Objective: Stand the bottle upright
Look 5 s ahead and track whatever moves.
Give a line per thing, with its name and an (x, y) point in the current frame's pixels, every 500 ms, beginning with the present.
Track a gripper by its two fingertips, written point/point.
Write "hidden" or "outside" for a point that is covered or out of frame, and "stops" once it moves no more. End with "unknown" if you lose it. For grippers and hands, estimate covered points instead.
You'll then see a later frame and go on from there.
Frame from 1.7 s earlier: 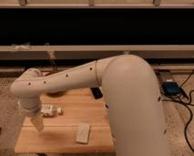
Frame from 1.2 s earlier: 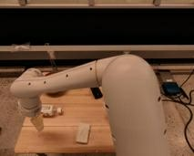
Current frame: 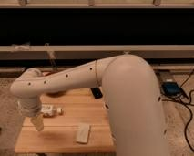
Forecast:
white labeled bottle: (44, 111) (44, 111) (44, 111) (44, 111) (44, 111) (44, 111) (44, 111) (44, 111) (43, 115) (48, 112) (55, 106)
robot's right gripper: (38, 132)/(19, 118) (39, 131)/(21, 117) (48, 126)/(36, 112) (54, 121)/(46, 104) (55, 120)/(49, 103) (58, 119)/(53, 102) (58, 119)/(53, 102) (58, 119)/(54, 104) (57, 115)/(56, 110) (61, 108)/(60, 107) (67, 101)/(66, 100)

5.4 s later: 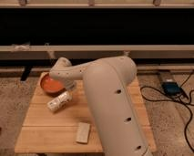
white labeled bottle: (62, 100) (65, 97) (67, 95) (67, 94) (67, 92) (67, 91) (67, 91) (67, 91) hidden hidden hidden
robot's right gripper: (73, 95)/(72, 93) (76, 90)/(75, 89) (76, 85)/(75, 84) (75, 83)/(74, 82) (73, 80)/(72, 79) (71, 79)/(70, 79) (69, 80)/(68, 79) (67, 81)/(64, 79) (70, 84)/(56, 79) (70, 87)/(51, 81) (70, 88)/(52, 82)

